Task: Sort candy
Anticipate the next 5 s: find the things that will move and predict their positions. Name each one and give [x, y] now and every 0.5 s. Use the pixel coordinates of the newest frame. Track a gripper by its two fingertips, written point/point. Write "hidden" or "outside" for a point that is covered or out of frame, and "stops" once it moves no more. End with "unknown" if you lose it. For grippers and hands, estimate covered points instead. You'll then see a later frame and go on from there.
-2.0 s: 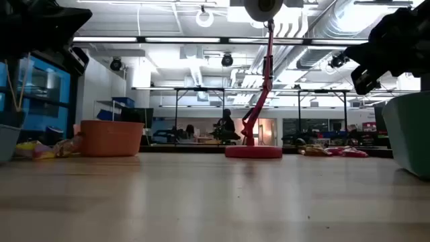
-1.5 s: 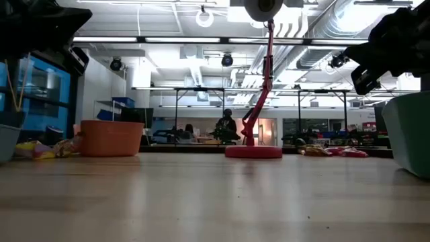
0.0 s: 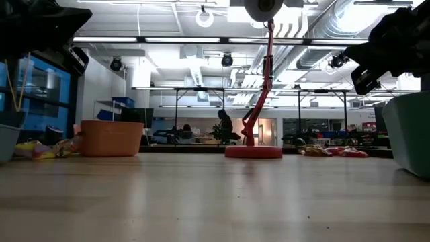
blue-gray basket: [8, 137] [8, 137] [8, 137] [8, 137] [8, 137] [8, 137] [14, 132] [56, 132] [164, 135] [185, 136] [186, 136]
robot's left gripper: [91, 16]/[91, 16] [91, 16]/[91, 16] [109, 29]/[109, 29] [112, 43]/[112, 43] [112, 43]/[112, 43] [22, 47]/[22, 47] outside [110, 155]/[110, 155] [234, 122]/[234, 122] [135, 90]/[135, 90] [132, 132]/[132, 132]

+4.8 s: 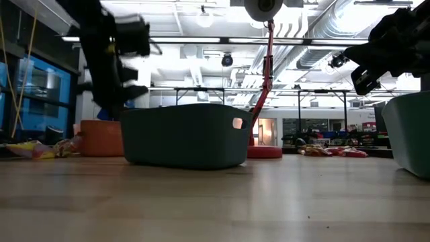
orange basket: [111, 138] [130, 138] [137, 138] [137, 138] [137, 138] [137, 138] [137, 138] [137, 138] [137, 138] [139, 138] [142, 138]
yellow and pink candy bag: [32, 150] [32, 150] [32, 150] [32, 150] [41, 147] [50, 145] hidden hidden hidden hidden hidden
yellow candy packet: [64, 147] [65, 147] [66, 147] [66, 147] hidden hidden [67, 147] [67, 147] [67, 147] [70, 148] [79, 144]
gold and red candy packet: [74, 145] [76, 151] stops
robot's left gripper: [121, 122]/[121, 122] [163, 121]/[163, 121] [100, 90]/[100, 90] [38, 132]/[46, 134] [26, 151]/[36, 157] [103, 91]/[104, 91] [111, 102]/[115, 103] [85, 108]/[95, 113] [58, 133]/[66, 139] [64, 139]/[73, 144] [79, 142]/[81, 144]

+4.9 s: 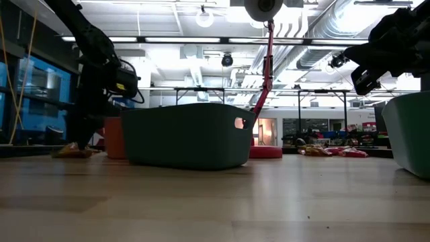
yellow candy packet: [74, 149] [101, 124] [117, 109] hidden hidden hidden hidden hidden hidden hidden hidden
yellow candy packet: hidden hidden hidden [91, 146] [94, 137] [98, 127] [100, 120] hidden hidden hidden hidden
gold and red candy packet: [75, 154] [75, 154] [74, 154] [71, 154] [71, 154] [70, 154] [70, 154] [70, 154] [73, 148] [90, 120] [107, 91]
robot's left gripper: [77, 142]/[83, 145] [102, 108]/[102, 108] [106, 113]/[109, 113] [100, 114]/[109, 112] [85, 126]/[94, 128] [91, 145]/[96, 148] [108, 97]/[108, 97] [127, 100]/[130, 99] [79, 122]/[92, 123] [66, 156]/[77, 158] [107, 89]/[107, 89]

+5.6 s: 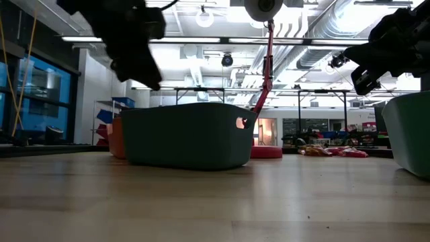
red candy bag: hidden hidden hidden hidden [114, 28] [229, 15] [374, 27] hidden hidden hidden hidden
robot's left gripper: [161, 90]/[163, 83] [24, 96]/[24, 82] outside outside outside [241, 20]/[241, 20] outside [409, 52]/[420, 35] [239, 43]/[241, 22] outside outside

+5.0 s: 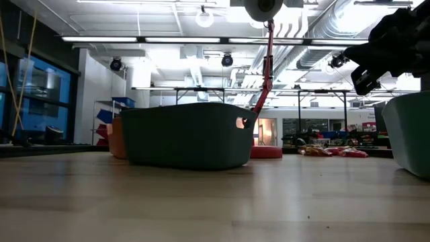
orange basket: [145, 138] [145, 138] [145, 138] [145, 138] [145, 138] [145, 138] [145, 138] [145, 138] [145, 138] [106, 136] [78, 135]
robot's left gripper: outside outside outside [115, 58]/[115, 57] [199, 90]/[202, 86] outside outside [120, 68]/[126, 57] [135, 113]/[135, 113] [111, 138]/[111, 138] [28, 105]/[28, 105]
robot's right gripper: [346, 55]/[346, 55] [346, 55]/[346, 55] [346, 55]/[346, 55] [346, 55]/[346, 55] [346, 55]/[346, 55] [346, 55]/[346, 55] [337, 12]/[337, 12] [258, 20]/[258, 20] [211, 49]/[212, 49] [227, 34]/[227, 34] [258, 59]/[258, 59]

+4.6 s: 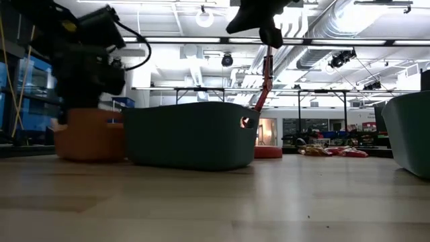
blue-gray basket: [191, 136] [194, 136] [190, 136] [168, 133] [155, 136] stops
orange basket: [97, 136] [74, 135] [60, 134] [48, 134] [42, 134] stops
green basket: [413, 134] [413, 134] [413, 134] [413, 134] [413, 134] [413, 134] [408, 134] [380, 135] [353, 136] [331, 136] [331, 136]
robot's left gripper: [99, 133]/[99, 133] [3, 96]/[3, 96] outside outside outside [121, 34]/[121, 34] outside outside outside outside outside
robot's right gripper: [229, 33]/[229, 33] [264, 75]/[264, 75] [283, 132]/[283, 132] [189, 103]/[190, 103] [181, 63]/[181, 63] [391, 76]/[391, 76] [378, 130]/[378, 130] [244, 93]/[244, 93] [361, 24]/[361, 24] outside outside

